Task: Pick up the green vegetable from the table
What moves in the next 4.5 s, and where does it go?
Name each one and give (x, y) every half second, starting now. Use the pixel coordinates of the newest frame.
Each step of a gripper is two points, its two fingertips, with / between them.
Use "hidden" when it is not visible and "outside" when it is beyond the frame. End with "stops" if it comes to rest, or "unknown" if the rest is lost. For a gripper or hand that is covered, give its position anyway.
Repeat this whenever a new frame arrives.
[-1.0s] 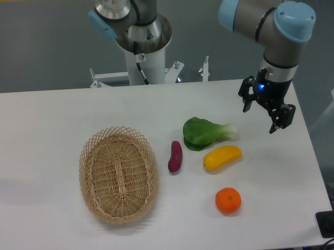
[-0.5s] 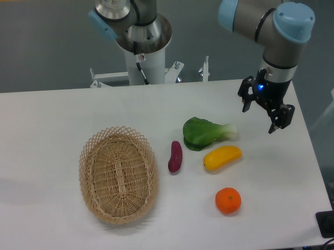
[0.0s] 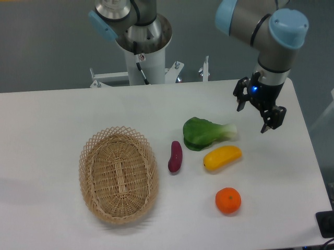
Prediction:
green bok choy: (206, 133) (206, 133) (206, 133) (206, 133) (206, 134) (207, 134) (207, 135) (203, 142) (199, 148) (195, 155)
gripper: (263, 130)/(240, 110) (257, 129)/(240, 108) (243, 132)/(231, 110) (237, 136)/(225, 115) (232, 137)/(221, 117) (231, 135)/(225, 124) (232, 134)/(227, 125) (240, 130)/(236, 121) (240, 137)/(233, 129) (224, 150)/(213, 142)

